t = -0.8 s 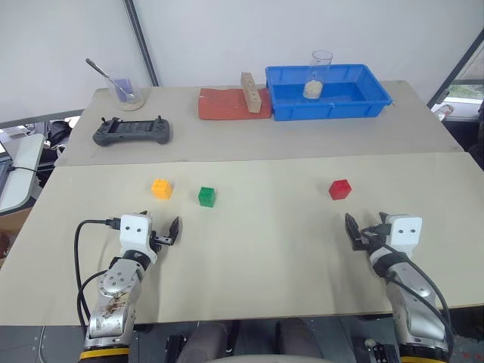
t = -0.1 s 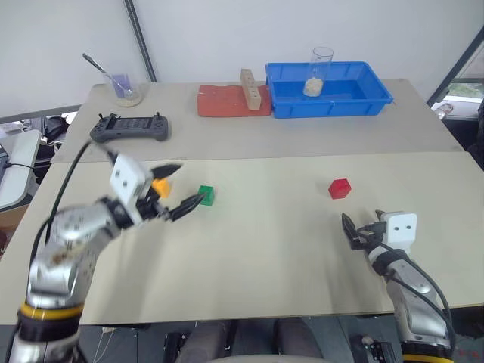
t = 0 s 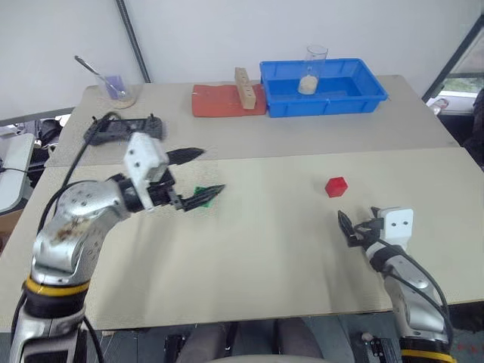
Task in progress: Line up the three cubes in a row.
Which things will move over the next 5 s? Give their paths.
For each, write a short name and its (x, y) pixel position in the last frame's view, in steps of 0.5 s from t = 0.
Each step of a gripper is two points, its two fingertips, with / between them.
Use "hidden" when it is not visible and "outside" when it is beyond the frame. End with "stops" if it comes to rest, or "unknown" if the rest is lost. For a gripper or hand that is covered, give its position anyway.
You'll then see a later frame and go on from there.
red cube: (336, 187) (333, 185) (334, 185) (305, 206) (303, 221) (307, 217) (307, 217) (313, 218) (317, 219) stops
green cube: (203, 197) hidden hidden (197, 197) (197, 197) (197, 197) (197, 197) (205, 196) (207, 193) (229, 207) (264, 222)
yellow cube: hidden hidden hidden hidden (150, 191) (150, 191) (150, 191) (158, 187) stops
left gripper: (206, 150)/(226, 185) (250, 169)/(259, 207) (251, 168)/(259, 206) (240, 187)/(244, 226) (231, 213)/(230, 255) (236, 213)/(234, 256) (200, 200)/(219, 227) (186, 197)/(215, 212) (193, 195)/(213, 202) (222, 203)/(231, 213) (259, 215)/(263, 229)
right gripper: (338, 209)/(371, 207) (321, 191)/(351, 189) (320, 185)/(340, 182) (294, 213)/(309, 201) (298, 231)/(302, 212) (306, 234)/(302, 205) (321, 218)/(323, 186) (292, 208)/(299, 173) (271, 206)/(279, 170) (288, 214)/(296, 179) (312, 227)/(320, 192)

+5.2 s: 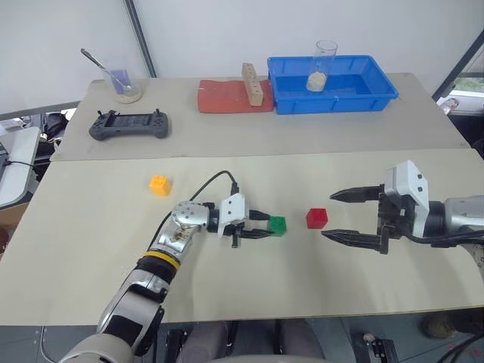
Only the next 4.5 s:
green cube: (277, 226) (278, 214) (278, 214) (270, 214) (277, 215) stops
yellow cube: (160, 185) (160, 185) (160, 185) (150, 190) (158, 186) (159, 185) (188, 187) (229, 212) (241, 216) (241, 214)
left gripper: (272, 218)/(275, 232) (274, 205)/(277, 220) (275, 203)/(277, 236) (223, 176)/(240, 203) (148, 180)/(180, 193) (144, 184)/(173, 191) (180, 186)/(195, 194) (223, 207)/(230, 221) (239, 207)/(242, 228) (242, 203)/(244, 232)
right gripper: (321, 232)/(329, 197) (321, 233)/(330, 198) (318, 228)/(328, 192) (294, 213)/(302, 176) (257, 197)/(265, 157) (247, 192)/(255, 152) (260, 199)/(269, 160) (285, 224)/(292, 186) (292, 229)/(299, 191) (294, 227)/(302, 191)

